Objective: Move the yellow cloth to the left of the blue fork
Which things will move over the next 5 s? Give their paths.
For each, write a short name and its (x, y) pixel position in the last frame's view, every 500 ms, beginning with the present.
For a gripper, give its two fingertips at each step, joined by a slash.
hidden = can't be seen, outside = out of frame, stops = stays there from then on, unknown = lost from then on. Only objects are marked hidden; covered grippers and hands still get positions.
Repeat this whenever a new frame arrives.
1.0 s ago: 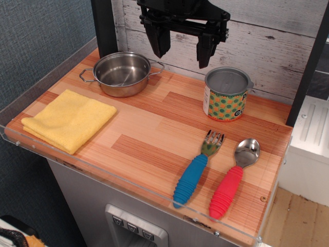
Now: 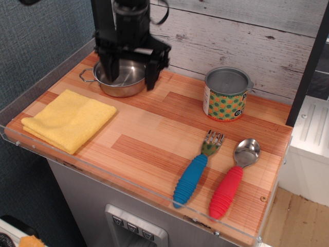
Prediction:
yellow cloth: (69, 121) (69, 121) (69, 121) (69, 121) (69, 121) (70, 122) (72, 122) (97, 127) (121, 132) (133, 137) (146, 143)
black robot gripper: (112, 81)/(150, 90) (68, 106)/(105, 113) (49, 114)/(66, 116) (57, 119)/(63, 120) (66, 123)/(72, 124) (74, 126)/(80, 127) (76, 128)/(83, 129) (102, 132)/(108, 133) (125, 137)/(132, 138) (137, 142)/(144, 143) (150, 149)/(157, 149)

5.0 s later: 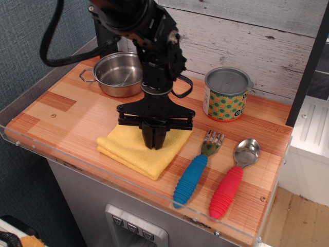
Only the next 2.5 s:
black robot gripper: (150, 149)/(157, 149) (148, 150)/(157, 151) (137, 148)/(153, 150) (133, 128)/(171, 131) (137, 112)/(178, 115) (150, 107)/(193, 113)

